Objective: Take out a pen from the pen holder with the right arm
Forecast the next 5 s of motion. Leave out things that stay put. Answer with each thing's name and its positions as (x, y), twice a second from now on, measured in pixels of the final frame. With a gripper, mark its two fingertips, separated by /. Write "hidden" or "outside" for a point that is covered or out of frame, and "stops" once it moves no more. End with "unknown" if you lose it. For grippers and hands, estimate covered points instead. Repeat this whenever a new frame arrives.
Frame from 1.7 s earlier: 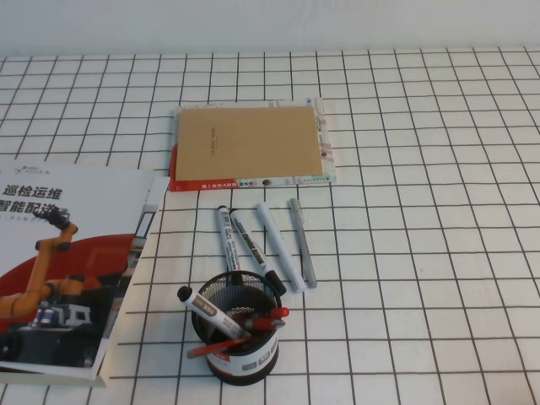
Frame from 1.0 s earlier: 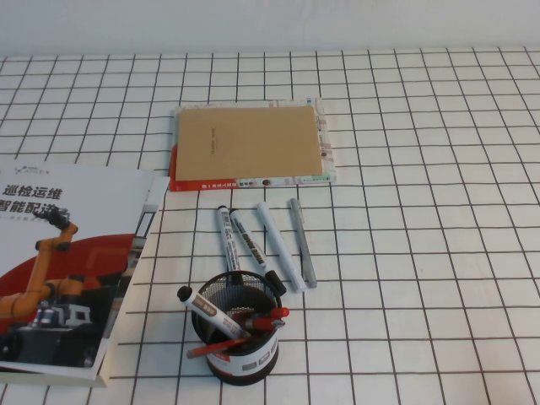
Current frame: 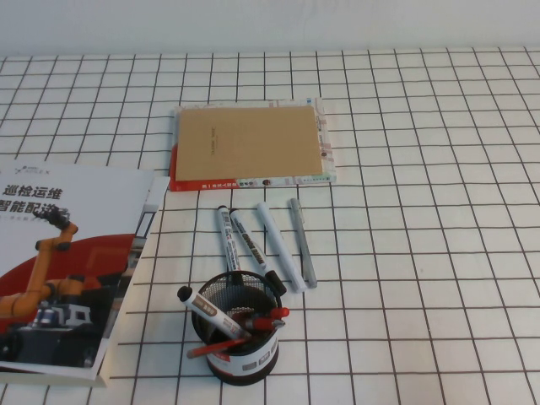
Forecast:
red pencil: (224, 346) (224, 346) (224, 346) (224, 346) (224, 346) (224, 346) (224, 346) (225, 346) (226, 343) (231, 328) (269, 219)
black mesh pen holder: (237, 327) (237, 327) (237, 327) (237, 327) (237, 327) (237, 327) (237, 327) (235, 329) (226, 337) stops
white marker with black cap: (219, 317) (219, 317) (219, 317) (219, 317) (219, 317) (219, 317) (219, 317) (217, 318) (208, 323) stops
red-capped pen: (257, 324) (257, 324) (257, 324) (257, 324) (257, 324) (257, 324) (257, 324) (255, 326) (247, 335) (249, 326) (242, 312)
black robot gripper: outside outside (404, 232)/(402, 244) (323, 269)/(313, 281) (274, 325)/(260, 357) (221, 345)/(202, 401) (208, 331)/(181, 381) (212, 319)/(190, 351) (208, 316)/(197, 326) (209, 296)/(197, 309) (261, 154)/(241, 165)

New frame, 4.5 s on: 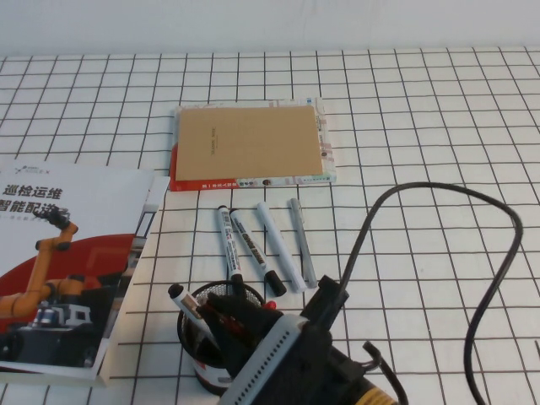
red pencil: (231, 328) (269, 219) (299, 210) (316, 228) (320, 240) (319, 246) (316, 257) stops
red-capped pen: (249, 326) (242, 312) (242, 330) (241, 337) stops
black robot gripper: (209, 296)/(197, 309) (261, 154)/(241, 165) (291, 149)/(288, 162) (298, 160)/(304, 175) (302, 175)/(307, 189) (307, 192)/(309, 205) (310, 208)/(303, 219) (307, 175)/(302, 188) (384, 195)/(386, 213) outside outside

